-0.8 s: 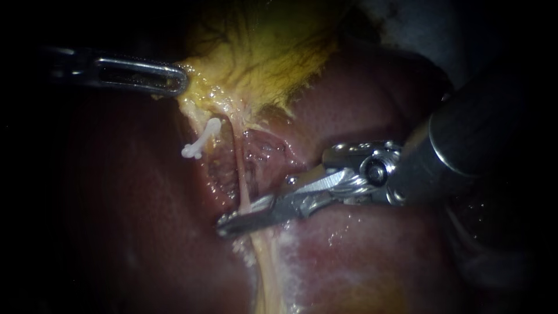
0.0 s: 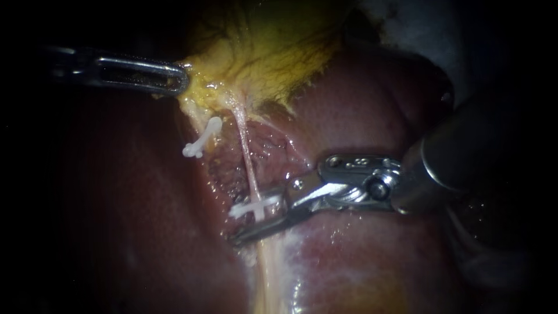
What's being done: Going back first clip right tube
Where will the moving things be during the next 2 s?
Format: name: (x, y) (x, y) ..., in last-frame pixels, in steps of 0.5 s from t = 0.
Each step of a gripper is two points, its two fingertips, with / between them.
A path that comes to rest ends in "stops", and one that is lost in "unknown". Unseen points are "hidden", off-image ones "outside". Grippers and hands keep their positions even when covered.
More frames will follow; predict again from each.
yellow-green gallbladder: (261, 49) (261, 49) (261, 49) (271, 51) (281, 52)
white surgical clip: (202, 138) (202, 138) (202, 138) (220, 146) (238, 154)
white surgical clip: (255, 206) (255, 206) (255, 206) (264, 208) (274, 211)
thin pale pink tube: (258, 206) (258, 206) (258, 206) (268, 209) (277, 212)
left gripper: (189, 79)/(183, 90) (189, 79)/(183, 90) (187, 79)/(181, 90) (209, 87)/(202, 98) (230, 95)/(223, 106)
right gripper: (239, 202)/(228, 242) (268, 184)/(266, 234) (331, 160)/(331, 218) (341, 157)/(340, 215) (350, 154)/(350, 213)

